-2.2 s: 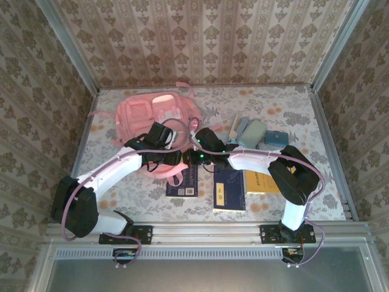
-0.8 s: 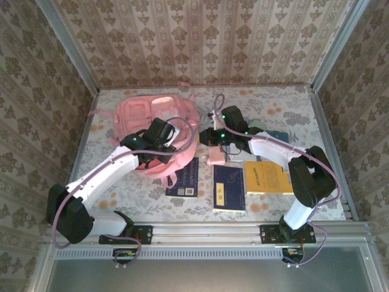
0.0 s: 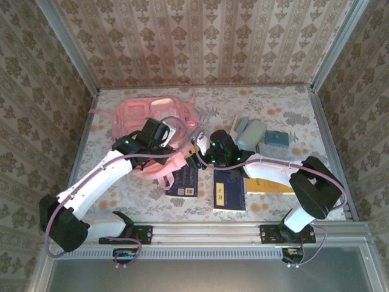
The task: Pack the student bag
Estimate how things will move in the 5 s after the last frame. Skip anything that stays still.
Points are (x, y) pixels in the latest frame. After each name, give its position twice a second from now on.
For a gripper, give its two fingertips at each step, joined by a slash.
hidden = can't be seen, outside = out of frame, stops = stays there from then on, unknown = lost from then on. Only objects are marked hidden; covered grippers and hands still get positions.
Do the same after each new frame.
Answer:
pink backpack: (155, 135) (155, 135) (155, 135) (155, 136) (155, 139) (155, 138) (153, 131) (154, 128) (155, 125) (155, 123) (154, 122)
robot's left gripper: (164, 149)/(164, 149) (164, 149)/(164, 149) (163, 150)/(163, 150) (163, 149)/(163, 149) (161, 146)/(161, 146) (160, 132)/(160, 132) (158, 110)/(158, 110) (173, 111)/(173, 111) (161, 121)/(174, 123) (164, 122)/(167, 122) (161, 113)/(161, 113)
robot's right gripper: (185, 158)/(190, 152) (179, 157)/(183, 151) (178, 153)/(179, 153) (186, 148)/(186, 148) (196, 133)/(197, 133) (201, 127)/(208, 123) (211, 123)/(217, 121) (175, 124)/(177, 125) (168, 113)/(170, 115) (169, 113)/(170, 115) (173, 117)/(178, 121)

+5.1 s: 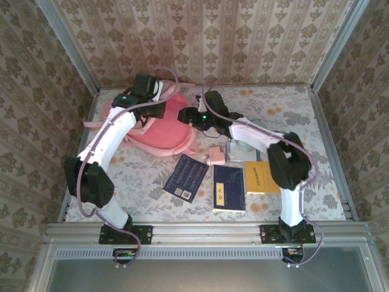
pink backpack: (153, 122) (151, 124) (150, 124) (153, 134) (156, 133) (159, 132) (163, 130) (166, 129) (167, 129) (165, 132) (162, 135)
small pink wallet: (216, 156) (216, 156) (216, 156) (216, 156) (211, 145) (208, 139) hidden hidden hidden hidden hidden
robot's left gripper: (158, 108)/(158, 108) (136, 98)/(136, 98) (133, 96)/(133, 95) (143, 112)/(143, 112) (149, 114)/(149, 114) (152, 104)/(152, 104) (157, 99)/(157, 99) (168, 95)/(168, 95) (159, 92)/(159, 92) (144, 100)/(144, 100) (161, 110)/(162, 110)
robot's right gripper: (178, 117)/(187, 121) (209, 141)/(230, 140) (203, 152)/(223, 149) (209, 155)/(224, 153) (212, 148)/(225, 146) (182, 121)/(195, 123) (162, 123)/(172, 130) (154, 113)/(163, 122) (145, 120)/(160, 130) (164, 106)/(184, 108) (230, 113)/(252, 118)

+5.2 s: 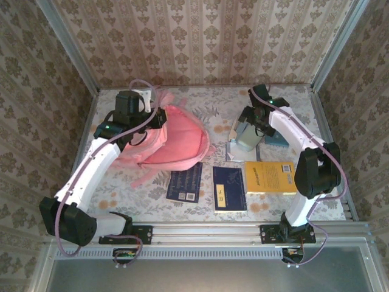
pink backpack: (161, 136) (163, 138) (164, 139) (163, 139) (165, 139) (168, 138) (167, 140) (162, 139) (156, 141) stops
pale green pencil case: (252, 135) (252, 135) (252, 134) (216, 127) (188, 127) (169, 132) (166, 134) hidden hidden hidden hidden
robot's left gripper: (165, 114)/(165, 114) (166, 115)/(166, 115) (166, 115)/(166, 115) (165, 115)/(165, 115) (159, 110)/(159, 110) (165, 107)/(165, 107) (165, 108)/(165, 108) (158, 108)/(158, 108) (164, 115)/(164, 115) stops
robot's right gripper: (246, 120)/(266, 130) (245, 133)/(260, 145) (246, 132)/(258, 142) (221, 124)/(236, 126) (174, 139)/(185, 138) (159, 132)/(171, 135) (152, 127)/(170, 134) (166, 130)/(184, 132) (221, 127)/(242, 130) (236, 131)/(258, 135) (228, 123)/(246, 131)

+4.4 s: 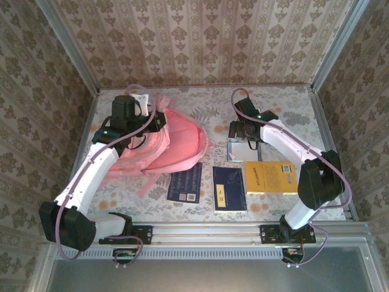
light blue and cream calculator: (239, 128) (239, 128) (238, 128) (236, 128) (231, 130) (212, 133) (188, 137) hidden hidden hidden hidden
robot's left gripper: (165, 117)/(165, 117) (164, 117)/(165, 117) (164, 117)/(165, 117) (164, 117)/(165, 117) (163, 117)/(163, 117) (156, 116)/(157, 116) (162, 118)/(162, 118) (164, 117)/(164, 117) (163, 117)/(163, 117) stops
robot's right gripper: (236, 132)/(258, 135) (228, 122)/(247, 129) (227, 129)/(242, 135) (229, 132)/(240, 135) (226, 125)/(237, 127) (210, 133)/(220, 134) (174, 145)/(184, 143) (154, 142)/(164, 143) (150, 139)/(169, 140) (168, 141)/(189, 138) (199, 130)/(220, 131)

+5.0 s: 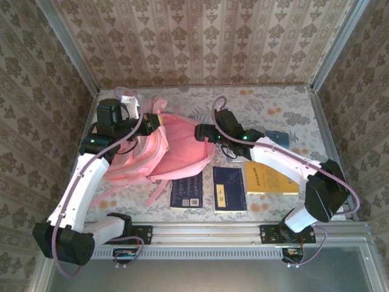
small teal wallet: (277, 138) (277, 138) hidden (277, 138) (277, 138) (277, 138) (276, 138) (269, 136) stops
robot's right gripper: (199, 130)/(220, 131) (226, 124)/(248, 127) (251, 129)/(272, 137) (267, 135)/(282, 150) (273, 124)/(278, 141) (280, 134)/(283, 149) (279, 134)/(281, 144) (262, 124)/(268, 133) (233, 125)/(241, 129) (260, 124)/(275, 139) (265, 128)/(275, 143)

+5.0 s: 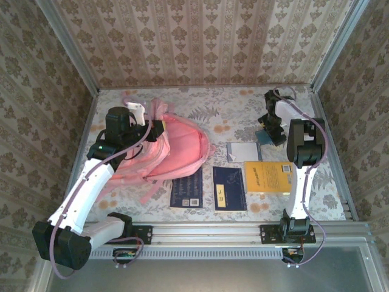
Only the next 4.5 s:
pink backpack: (154, 147) (154, 147) (154, 147) (154, 147) (154, 148) (150, 149) (147, 151) (147, 154) (141, 156) (146, 151)
small teal wallet: (267, 136) (267, 135) (259, 131) (244, 130) (204, 138) hidden hidden hidden hidden hidden
robot's left gripper: (163, 123)/(163, 123) (163, 123)/(163, 123) (163, 123)/(163, 123) (163, 123)/(163, 123) (163, 123)/(163, 123) (155, 121)/(156, 121) (150, 121)/(150, 121) (146, 123)/(146, 123) (133, 122)/(133, 122) (154, 114)/(154, 114)
robot's right gripper: (265, 128)/(275, 143) (268, 129)/(274, 139) (266, 125)/(273, 135) (248, 118)/(257, 123) (199, 131)/(207, 133) (146, 141)/(155, 143) (136, 148)/(154, 149) (156, 144)/(175, 143) (183, 153)/(202, 149) (160, 166)/(175, 161)

